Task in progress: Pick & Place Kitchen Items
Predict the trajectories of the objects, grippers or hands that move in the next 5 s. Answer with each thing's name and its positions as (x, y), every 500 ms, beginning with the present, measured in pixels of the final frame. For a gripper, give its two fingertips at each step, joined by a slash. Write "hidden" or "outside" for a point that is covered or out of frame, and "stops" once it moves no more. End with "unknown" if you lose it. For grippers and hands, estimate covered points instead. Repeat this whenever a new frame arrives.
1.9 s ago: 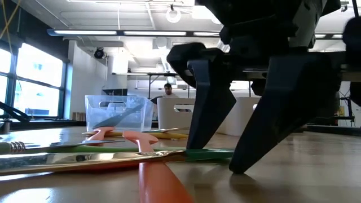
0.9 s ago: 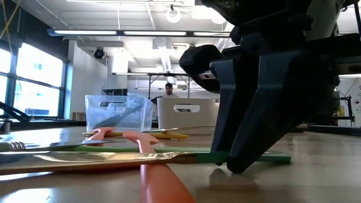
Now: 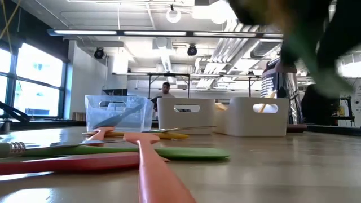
robot's right gripper: (301, 64)/(291, 64) outside outside outside outside outside outside outside outside outside outside

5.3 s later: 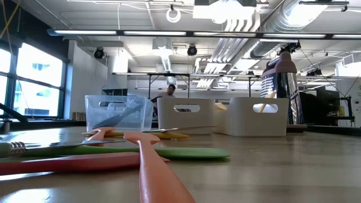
gold knife with dark green handle: hidden hidden (177, 39) (176, 80) (177, 103) (180, 110) stops
robot's left gripper: outside outside (165, 31)/(165, 32) (169, 66)/(168, 66) (175, 88)/(174, 88) (178, 100)/(177, 100) (181, 100)/(178, 101) (183, 103)/(180, 104) (186, 83)/(183, 85) (183, 20)/(177, 26) outside

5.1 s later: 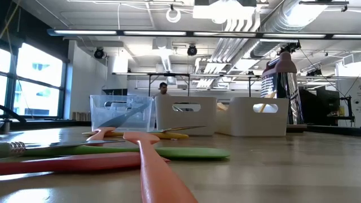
blue silicone spoon: hidden hidden hidden hidden hidden hidden hidden hidden (6, 107) (20, 70) (39, 21)

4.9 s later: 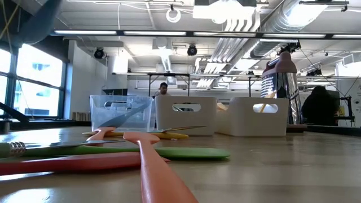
blue silicone spoon: (39, 21) hidden hidden hidden (142, 41) (131, 58) (121, 70) (118, 73) (117, 90) (117, 94) (116, 95)
robot's left gripper: outside outside outside outside (146, 37)/(147, 36) (133, 50)/(135, 49) (127, 62)/(129, 61) (124, 66)/(125, 65) (126, 81)/(128, 80) (126, 88)/(129, 87) (126, 89)/(128, 87)

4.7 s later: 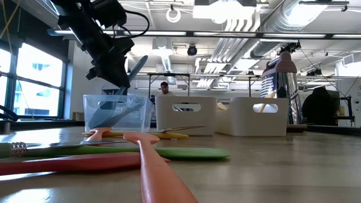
blue silicone spoon: (116, 95) (116, 95) (116, 105) (117, 111) stops
robot's left gripper: (126, 88)/(129, 87) (126, 89)/(128, 87) (125, 89)/(128, 87) (123, 90)/(131, 85) (126, 67)/(131, 58) (105, 38)/(96, 20) (105, 52)/(86, 51) (110, 96)/(87, 104) (105, 114)/(78, 126) (115, 120)/(89, 128) (105, 140)/(76, 147)

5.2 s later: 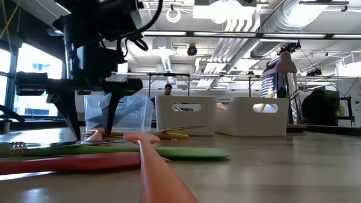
coral silicone spatula: (96, 135) (95, 136) (88, 129) (80, 120) hidden hidden hidden hidden hidden hidden (189, 2)
silver knife with pale green handle: (55, 145) (60, 145) (62, 146) stops
robot's left gripper: (97, 151)/(68, 155) (89, 154)/(77, 156) (79, 155)/(76, 155) (77, 127)/(75, 127) (54, 79)/(51, 79) outside outside outside outside outside outside

